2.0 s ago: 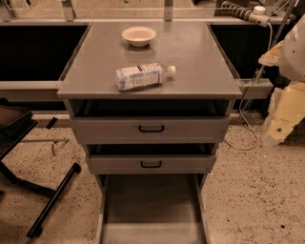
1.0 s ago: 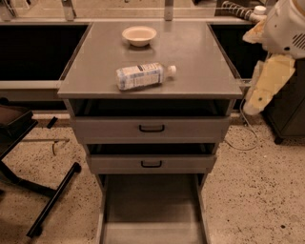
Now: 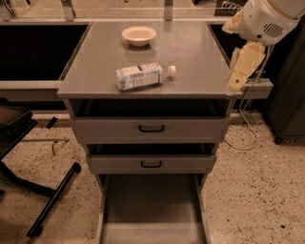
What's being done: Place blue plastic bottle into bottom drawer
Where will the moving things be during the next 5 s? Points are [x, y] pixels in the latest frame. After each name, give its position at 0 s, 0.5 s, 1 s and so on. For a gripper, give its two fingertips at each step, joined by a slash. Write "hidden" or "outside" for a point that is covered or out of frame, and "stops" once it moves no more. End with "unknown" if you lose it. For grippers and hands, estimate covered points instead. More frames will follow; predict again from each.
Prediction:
blue plastic bottle: [144, 76] [144, 76] [144, 76] [144, 76] [144, 76] [144, 76] [143, 76] [148, 78] [147, 88] [147, 92] [145, 103]
robot gripper with yellow fingers: [223, 29]/[230, 93] [201, 34]/[207, 90] [180, 40]/[183, 87] [166, 47]/[171, 89] [152, 55]/[159, 91] [142, 61]/[150, 91] [142, 65]/[147, 87] [148, 67]/[154, 90] [147, 77]/[153, 101] [147, 81]/[152, 106] [145, 91]/[149, 117]

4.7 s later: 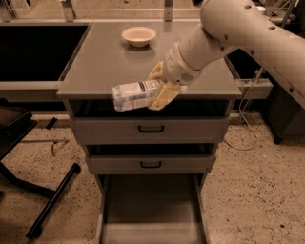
blue plastic bottle: [147, 94] [144, 108] [140, 122] [140, 133] [147, 148] [151, 165] [150, 173] [150, 183] [149, 194] [149, 201] [148, 208]
robot gripper with yellow fingers: [147, 82]/[152, 108] [144, 96]/[147, 122] [142, 110]/[143, 136] [142, 121]/[142, 148] [150, 137]/[148, 162] [154, 155]/[152, 178] [152, 164]/[150, 185] [152, 174]/[150, 195] [152, 186]/[149, 206] [152, 193]/[148, 213] [152, 201]/[147, 220]

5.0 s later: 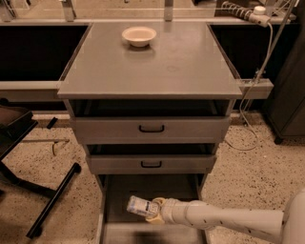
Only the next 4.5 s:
blue plastic bottle: [148, 208] [149, 212] [151, 215] [145, 220] [142, 224] [143, 225] [147, 222] stops
robot gripper with yellow fingers: [152, 201]/[147, 220] [153, 205]/[147, 223] [154, 209]/[148, 225] [149, 213]/[143, 230] [147, 216]/[141, 233] [148, 218]/[142, 234] [152, 216]/[144, 232] stops

